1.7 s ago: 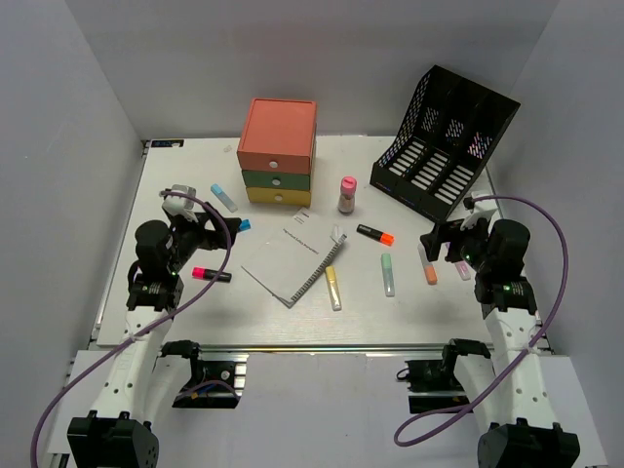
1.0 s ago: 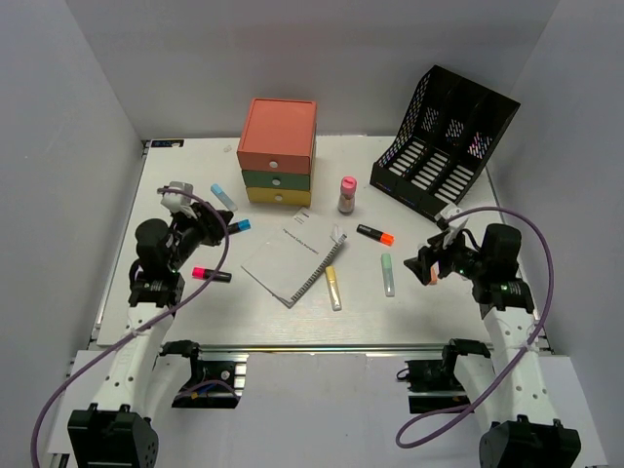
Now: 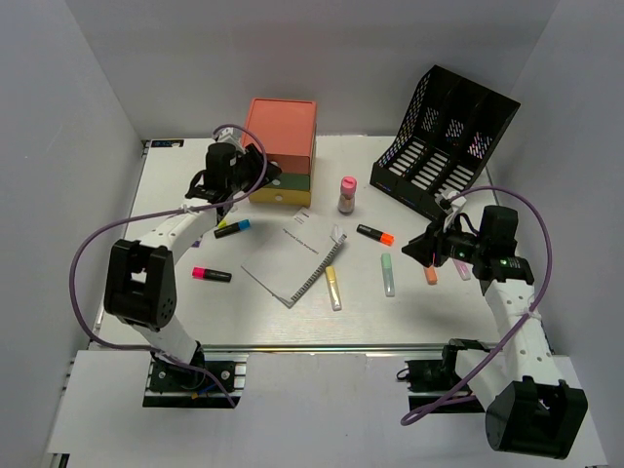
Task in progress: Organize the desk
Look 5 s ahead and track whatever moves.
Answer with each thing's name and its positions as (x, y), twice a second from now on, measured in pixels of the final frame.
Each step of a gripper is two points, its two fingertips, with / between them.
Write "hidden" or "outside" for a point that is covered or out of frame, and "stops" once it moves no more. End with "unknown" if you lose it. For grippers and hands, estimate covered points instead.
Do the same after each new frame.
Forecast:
robot's left gripper: (268, 175)/(279, 169) (269, 168)/(280, 163) (274, 167)/(279, 164) (266, 185)/(271, 182) (258, 192)/(276, 183) (250, 198)/(252, 198) (220, 212)/(245, 214) (214, 210)/(240, 212) stops
robot's right gripper: (402, 247)/(409, 242) (403, 247)/(409, 242) (404, 247)/(410, 242) (403, 248)/(410, 243) (396, 258)/(410, 242) (378, 223)/(383, 217) (344, 196)/(362, 185) (338, 194)/(357, 184) (339, 204)/(356, 193) (336, 198)/(354, 187) (339, 196)/(350, 190)

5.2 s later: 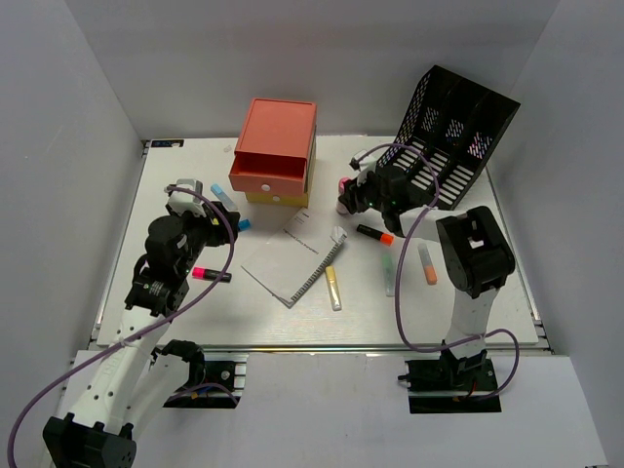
clear bottle with pink cap: (345, 196) (342, 147) (315, 135) hidden hidden hidden (259, 175) (260, 175) (260, 177) (260, 177) hidden
robot's left gripper: (211, 211)/(237, 212) (209, 210)/(236, 211) (208, 211)/(236, 212) (209, 211)/(236, 212) (209, 211)/(236, 212) (209, 211)/(236, 212) (209, 211)/(236, 212) (227, 214)/(227, 214) (252, 218)/(252, 218) (254, 200)/(256, 198) (255, 200)/(263, 188)
robot's right gripper: (340, 197)/(350, 190) (345, 155)/(355, 143) (302, 144)/(310, 127) (283, 169)/(289, 153) (277, 168)/(283, 153) (273, 168)/(280, 153) (269, 170)/(279, 147) (274, 162)/(274, 162) (364, 214)/(364, 214) (383, 219)/(383, 219) (387, 219)/(387, 219)

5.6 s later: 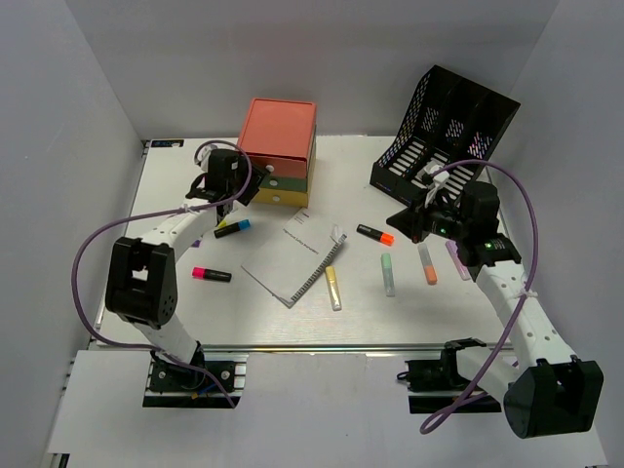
robot's left gripper: (257, 187)/(267, 172) (256, 186)/(267, 168) (256, 184)/(259, 180) (265, 188)/(273, 185) (272, 188)/(281, 184) (270, 187)/(280, 182) (271, 183)/(279, 179) (272, 183)/(275, 181) (266, 198)/(270, 196) (256, 210)/(270, 205) (244, 222)/(249, 219)

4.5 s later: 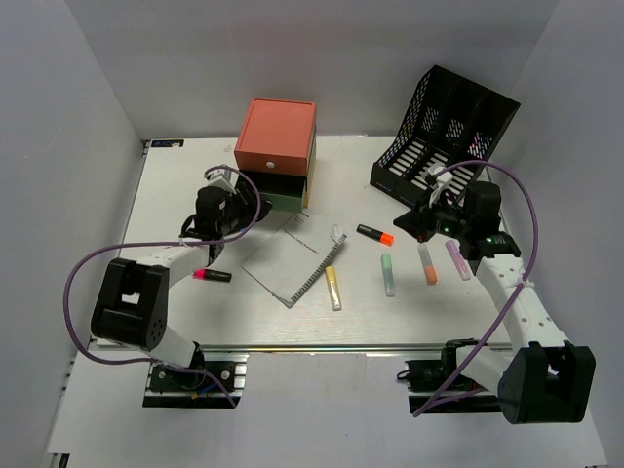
pastel green highlighter: (388, 275) (388, 275) (388, 275) (388, 275) (388, 275) (388, 275) (381, 247) (319, 197) (274, 185) (277, 192) (278, 194)
robot's left gripper: (257, 209)/(270, 205) (246, 218)/(248, 217) (229, 244)/(249, 236) (202, 226)/(230, 222) (198, 227)/(226, 223) (195, 226)/(224, 222) (195, 226)/(224, 222) (197, 226)/(226, 223) (197, 224)/(226, 221) (216, 221)/(243, 224) (277, 239)/(278, 239)
robot's right gripper: (394, 220)/(394, 220) (388, 229)/(397, 221) (360, 248)/(366, 239) (381, 264)/(399, 251) (385, 276)/(397, 269) (381, 276)/(394, 270) (386, 263)/(391, 259) (303, 189)/(305, 181) (270, 186)/(272, 179) (271, 183)/(275, 168) (356, 173)/(356, 173)

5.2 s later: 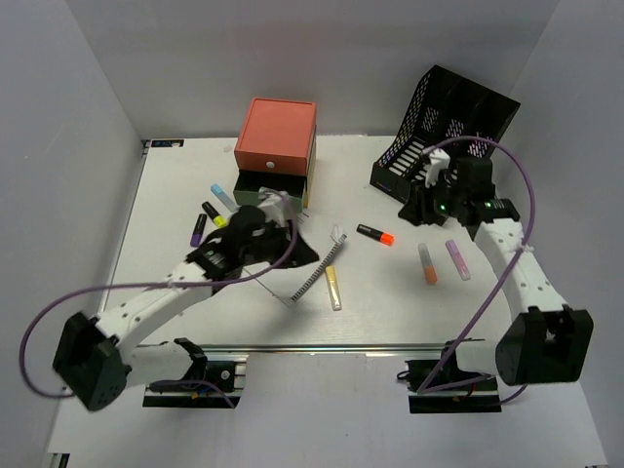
pastel yellow highlighter: (333, 288) (333, 288) (333, 288) (334, 287) (335, 272) (299, 206) (282, 183) (277, 181) hidden hidden hidden
robot's left gripper: (309, 257)/(319, 257) (328, 285)/(349, 286) (326, 286)/(347, 287) (330, 284)/(341, 284) (339, 281)/(346, 281) (288, 191)/(292, 184) (274, 172)/(276, 164) (266, 179)/(267, 167) (268, 171)/(268, 169) (232, 204)/(255, 198) (207, 204)/(237, 201)
robot's right gripper: (398, 213)/(406, 209) (419, 222)/(421, 222) (431, 223)/(432, 223) (434, 224)/(436, 223) (432, 226)/(443, 222) (437, 227)/(437, 227) (437, 227)/(437, 227) (437, 228)/(438, 227) (431, 239)/(436, 237) (425, 264)/(440, 255) (427, 271)/(445, 263)

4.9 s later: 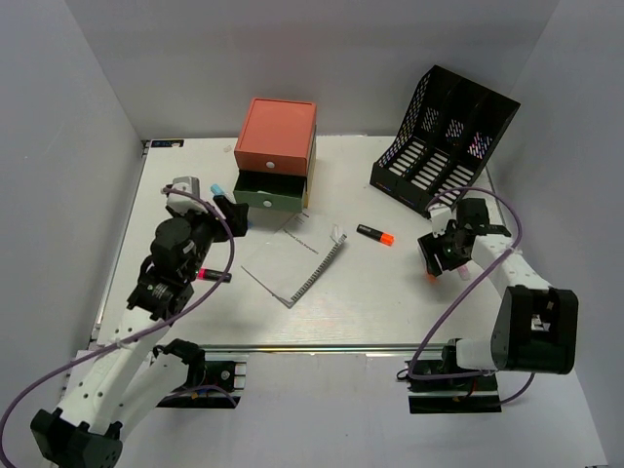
pastel orange highlighter: (427, 264) (427, 264) (427, 264) (421, 251) (365, 210) (301, 181) (283, 179) (270, 188) stops
robot's left gripper: (215, 206)/(245, 203) (205, 206)/(236, 202) (203, 206)/(235, 202) (202, 206)/(233, 202) (198, 209)/(229, 202) (194, 213)/(226, 204) (194, 213)/(226, 204) (195, 213)/(226, 205) (218, 210)/(223, 208) (223, 210)/(245, 207) (218, 206)/(246, 205)
robot's right gripper: (428, 271)/(447, 262) (419, 265)/(435, 259) (421, 263)/(431, 259) (421, 261)/(427, 258) (365, 202)/(368, 195) (287, 186)/(288, 177) (267, 173)/(269, 165) (268, 178)/(272, 162) (321, 161)/(321, 161) (424, 219)/(440, 213) (448, 254)/(468, 247)

